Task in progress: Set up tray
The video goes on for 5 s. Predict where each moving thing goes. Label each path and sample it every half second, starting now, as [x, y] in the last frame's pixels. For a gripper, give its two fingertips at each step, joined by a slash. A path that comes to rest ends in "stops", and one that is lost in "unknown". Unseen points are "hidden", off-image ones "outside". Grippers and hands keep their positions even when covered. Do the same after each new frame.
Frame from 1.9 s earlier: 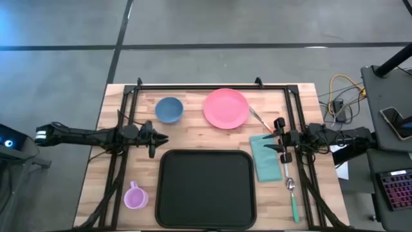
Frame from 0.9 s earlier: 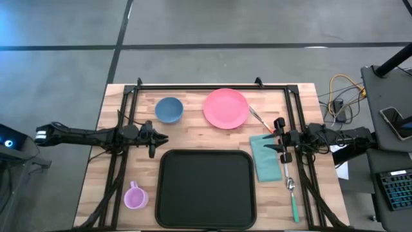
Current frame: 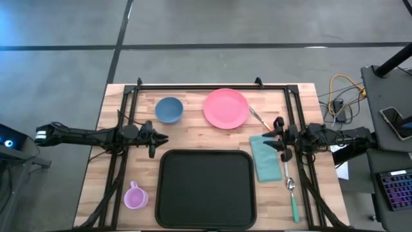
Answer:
robot's left gripper: [168, 139]/[168, 141] [168, 139]/[168, 141] [168, 139]/[168, 141] [169, 138]/[170, 137] [171, 139]/[171, 138] [164, 153]/[164, 154] [150, 166]/[150, 169] [153, 159]/[154, 162] [147, 158]/[147, 161] [133, 182]/[132, 186] [134, 185]/[134, 189]
robot's right gripper: [263, 141]/[262, 136] [262, 126]/[262, 125] [261, 123]/[260, 123] [258, 125]/[258, 124] [259, 121]/[259, 121] [259, 122]/[259, 121] [259, 122]/[259, 121] [259, 121]/[259, 121] [261, 118]/[261, 118] [260, 119]/[260, 119] [258, 121]/[259, 121]

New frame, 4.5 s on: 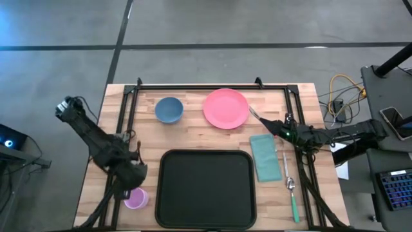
purple mug: [136, 197] [136, 197] [136, 197] [137, 197] [137, 197] [139, 195] [149, 179] [165, 158] [171, 162] [171, 165] [169, 165]
robot's left gripper: [133, 182]/[132, 186] [134, 185]/[134, 189] [137, 188]/[137, 192] [137, 186]/[137, 190] [137, 185]/[136, 188] [137, 187]/[137, 187] [143, 171]/[143, 172] [159, 151]/[159, 151] [166, 155]/[166, 155] [166, 159]/[166, 160] [160, 160]/[162, 162]

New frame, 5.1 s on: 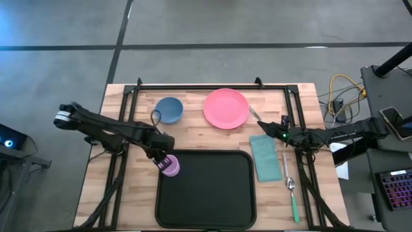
pink plate: [226, 108] [226, 108] [226, 108] [226, 108] [226, 108] [226, 108] [225, 108] [222, 112] [218, 123] [214, 145] [217, 182]
robot's left gripper: [160, 159]/[162, 161] [164, 146]/[166, 148] [165, 146]/[166, 148] [167, 146]/[168, 148] [167, 146]/[168, 148] [166, 147]/[168, 149] [166, 147]/[168, 149] [166, 145]/[168, 147] [166, 147]/[168, 150] [166, 158]/[168, 161] [168, 160]/[169, 162]
robot's right gripper: [258, 122]/[259, 122] [258, 120]/[258, 121] [252, 125]/[253, 126] [251, 130]/[254, 131] [242, 121]/[246, 123] [239, 119]/[246, 123] [238, 114]/[243, 118] [242, 117]/[242, 117] [236, 124]/[236, 124] [236, 147]/[236, 147] [233, 178]/[233, 178]

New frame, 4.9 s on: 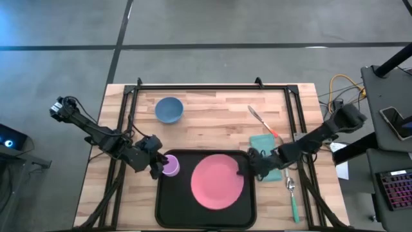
pink plate: [218, 182] [214, 184] [211, 186] stops
blue bowl: [169, 110] [169, 110] [169, 110] [169, 110] [169, 110] [169, 110] [169, 110] [169, 110] [169, 110] [173, 112] [186, 121]
robot's left gripper: [168, 160]/[169, 162] [169, 161]/[170, 163] [169, 158]/[171, 161] [170, 155]/[172, 158] [173, 145]/[174, 148] [171, 122]/[174, 131] [170, 122]/[172, 130] [171, 118]/[173, 127] [175, 118]/[178, 126] [178, 121]/[178, 122] [186, 130]/[186, 130]
robot's right gripper: [237, 174]/[237, 174] [229, 183]/[229, 183] [230, 177]/[234, 174] [227, 168]/[231, 164] [225, 157]/[228, 153] [230, 151]/[235, 146] [234, 147]/[238, 142] [238, 146]/[242, 141] [238, 145]/[242, 140] [238, 145]/[242, 140] [241, 144]/[244, 140]

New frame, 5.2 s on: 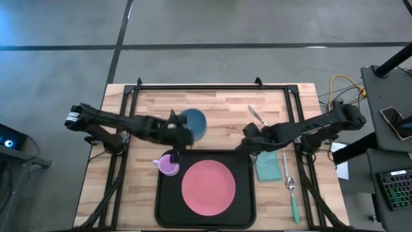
pink plate: [209, 188] [209, 188] [209, 188] [209, 188] [209, 188] [209, 188] [209, 188] [209, 188] [207, 188] [203, 188] [200, 188]
blue bowl: [191, 125] [204, 156] [212, 178] [210, 185] [209, 186] [209, 186] [209, 186] [209, 186] [208, 186] [204, 186] [201, 186]
robot's left gripper: [190, 142]/[190, 142] [199, 176]/[199, 176] [207, 197]/[207, 197] [210, 201]/[210, 202] [212, 199]/[214, 207] [210, 192]/[214, 203] [201, 189]/[205, 200] [188, 194]/[193, 204] [179, 204]/[184, 213] stops
robot's right gripper: [244, 144]/[247, 141] [263, 144]/[266, 143] [266, 150]/[268, 148] [272, 153]/[273, 152] [273, 148]/[277, 144] [270, 136]/[275, 131] [262, 152]/[266, 148] [253, 183]/[253, 177] [239, 190]/[239, 187] [229, 191]/[229, 187] [249, 180]/[249, 176]

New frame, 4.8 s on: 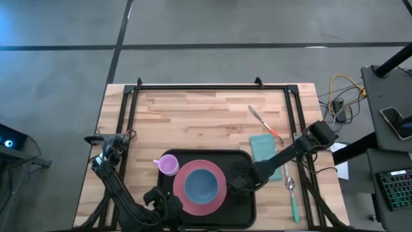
teal cloth napkin: [265, 158] [265, 158] [265, 158] [265, 158] [264, 156] [263, 153] [250, 163] [236, 181] [236, 188] stops
robot's right gripper: [238, 186]/[237, 182] [258, 179]/[258, 173] [264, 184]/[266, 174] [261, 180]/[264, 171] [259, 171]/[260, 170] [259, 163]/[259, 163] [241, 170]/[241, 170] [235, 199]/[235, 199] [235, 209]/[235, 208] [235, 210]/[235, 204] [240, 195]/[241, 186]

